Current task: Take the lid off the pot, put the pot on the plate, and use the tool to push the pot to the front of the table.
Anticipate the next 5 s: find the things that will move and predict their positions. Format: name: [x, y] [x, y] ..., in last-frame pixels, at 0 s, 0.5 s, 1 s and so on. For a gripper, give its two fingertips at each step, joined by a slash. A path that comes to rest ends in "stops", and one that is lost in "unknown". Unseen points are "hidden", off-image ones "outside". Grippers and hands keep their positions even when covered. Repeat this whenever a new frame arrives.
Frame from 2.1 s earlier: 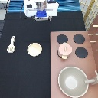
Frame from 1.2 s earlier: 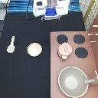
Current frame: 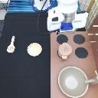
pink pot lid: [65, 49] [65, 49] [65, 49] [65, 49] [65, 49] [66, 49] [66, 49] [65, 49] [65, 45] [64, 40] [62, 38]
gripper: [58, 34]/[72, 33] [63, 43]/[76, 41] [62, 51]/[73, 50] [60, 52]/[71, 51] [60, 49]/[71, 49] [60, 49]/[70, 48] [64, 49]/[67, 49] [65, 49]/[66, 49] [66, 45]/[67, 45] [64, 39]/[65, 39] [61, 36]/[62, 36]

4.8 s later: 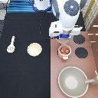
pink pot lid: [63, 38] [60, 37] [59, 35] [62, 37] [62, 37] [62, 37] [62, 37] hidden hidden hidden [62, 37]
gripper: [62, 37]/[63, 37] [59, 36]/[60, 36] [58, 34]/[59, 34] [61, 35]/[62, 35] [61, 34]/[65, 34] [58, 32]/[69, 31] [56, 36]/[67, 36] [56, 42]/[67, 42] [52, 49]/[63, 49] [52, 50]/[62, 51] [52, 50]/[62, 51]

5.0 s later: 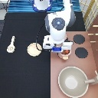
pink pot with cream handles: [65, 52] [64, 52] [64, 52] [60, 52] [53, 51] [45, 50] [37, 49] [35, 47] [34, 46] stops
gripper: [52, 50]/[62, 51] [55, 50]/[60, 51] [57, 51]/[59, 51] [55, 51]/[56, 51] [46, 49]/[48, 49] [37, 48]/[39, 48] [29, 47]/[31, 47] [27, 45]/[29, 45] [28, 44]/[30, 44] [26, 46]/[28, 47] [27, 46]/[29, 46]

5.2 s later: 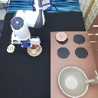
gripper: [28, 45]/[29, 45] [28, 46]/[30, 46] [24, 47]/[33, 47] [18, 43]/[29, 44] [10, 40]/[21, 40] [1, 37]/[13, 37] outside/[10, 35] [3, 37]/[13, 37] [7, 40]/[16, 40] [8, 41]/[17, 41] [8, 41]/[17, 41]

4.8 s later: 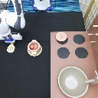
pink pot with cream handles: [34, 47] [34, 47] [34, 47] [34, 47] [34, 47] [34, 47] [34, 47] [34, 47] [34, 47] [34, 47] [35, 53]
cream round plate: [35, 50] [35, 50] [35, 50] [35, 50] [35, 50] [35, 50] [35, 50] [35, 50] [35, 50] [35, 50] [35, 55]
cream slotted spatula: [12, 45] [12, 45] [12, 45] [11, 42] [12, 37] [16, 31] [22, 28] [32, 28] [34, 28] [34, 32] [35, 38]
gripper: [8, 41]/[17, 41] [10, 41]/[16, 41] [12, 41]/[14, 41] [11, 38]/[13, 38] [12, 32]/[15, 32] [15, 28]/[18, 28] [21, 25]/[24, 25] [32, 25]/[34, 25] [34, 25]/[36, 25] [33, 29]/[35, 29] [34, 36]/[36, 36]

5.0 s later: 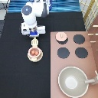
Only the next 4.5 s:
pink pot with cream handles: [35, 53] [35, 60] [35, 66] [36, 71] [35, 75] [34, 82] [33, 86] [33, 90] stops
cream round plate: [35, 55] [36, 62] [36, 68] [37, 72] [36, 76] [35, 82] [34, 86] [34, 90] stops
cream slotted spatula: [35, 38] [36, 45] [37, 50] [39, 55] [38, 60] [36, 65] [34, 69] [33, 73] [34, 68] [34, 63]
gripper: [34, 36]/[36, 36] [35, 42]/[37, 42] [35, 47]/[37, 47] [38, 51]/[40, 51] [38, 56]/[40, 56] [35, 60]/[37, 60] [33, 64]/[35, 64] [32, 68]/[35, 67] [33, 62]/[35, 61] [33, 56]/[35, 56]

